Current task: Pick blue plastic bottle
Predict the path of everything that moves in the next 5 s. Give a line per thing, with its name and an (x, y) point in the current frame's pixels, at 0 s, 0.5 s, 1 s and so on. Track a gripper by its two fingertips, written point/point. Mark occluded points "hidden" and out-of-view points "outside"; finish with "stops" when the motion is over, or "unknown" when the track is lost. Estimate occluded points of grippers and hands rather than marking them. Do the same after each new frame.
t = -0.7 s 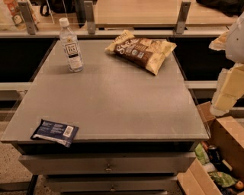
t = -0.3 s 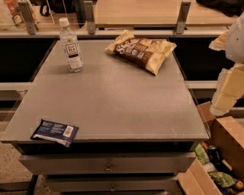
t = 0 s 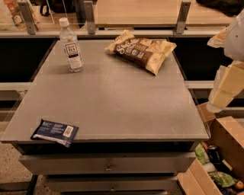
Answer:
robot gripper: (212, 109)/(209, 43) (186, 97)/(184, 33) (156, 85)/(152, 26) (125, 76)/(128, 22) (103, 72)/(112, 24) (86, 70)/(101, 27) (78, 70)/(95, 30) (72, 70)/(89, 32) (61, 67)/(79, 33) (53, 62)/(69, 33) (50, 54)/(62, 34)

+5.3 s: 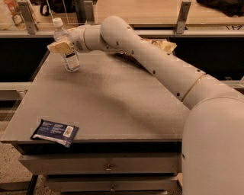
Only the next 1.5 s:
clear plastic bottle with white cap: (66, 46) (64, 44) (65, 33) (66, 24)
robot gripper: (49, 48)/(57, 35) (48, 44)/(55, 34) (48, 33)/(55, 21) (48, 24)/(55, 10)

